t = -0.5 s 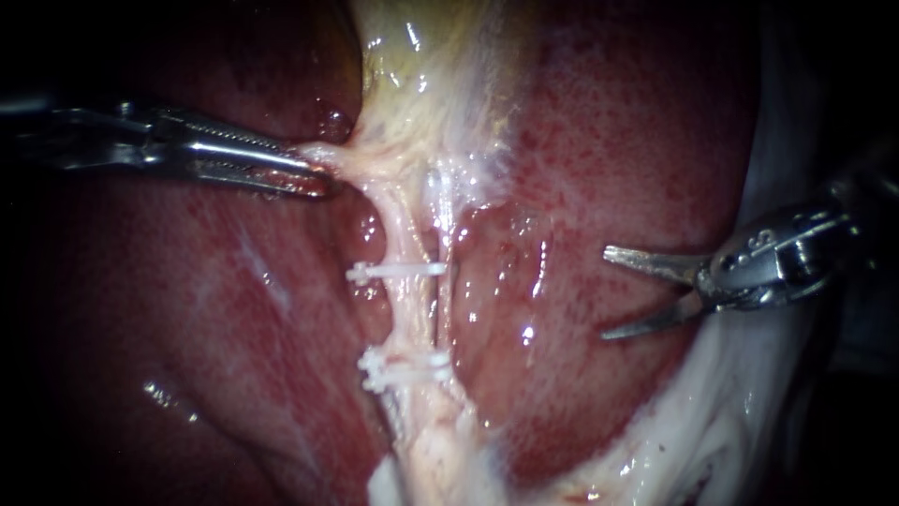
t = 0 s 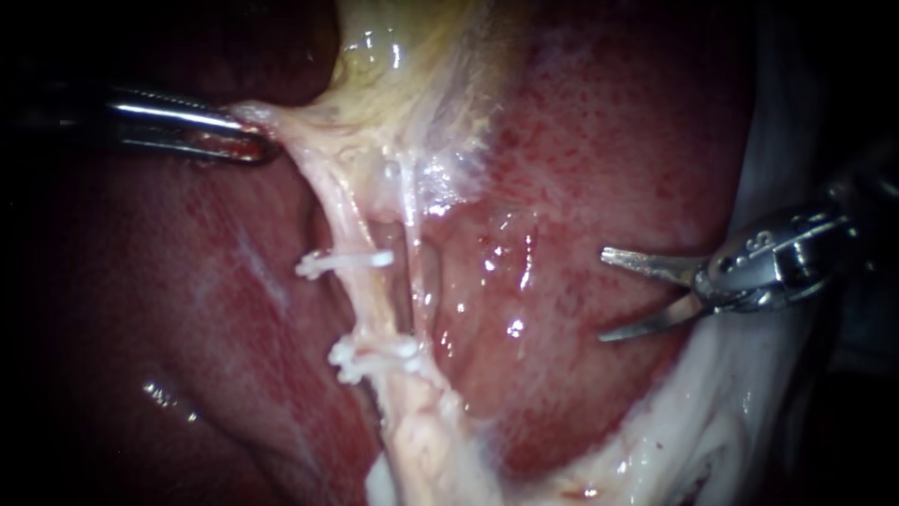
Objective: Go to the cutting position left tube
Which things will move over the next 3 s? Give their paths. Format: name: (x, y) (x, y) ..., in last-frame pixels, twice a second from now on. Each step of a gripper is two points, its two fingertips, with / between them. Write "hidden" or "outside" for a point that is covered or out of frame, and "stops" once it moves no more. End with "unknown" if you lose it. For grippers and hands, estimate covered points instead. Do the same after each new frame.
right gripper: (603, 254)/(598, 337) (509, 266)/(503, 345) (415, 277)/(408, 353) (397, 279)/(392, 349) (360, 281)/(361, 349) (313, 285)/(322, 350) (285, 287)/(298, 351)

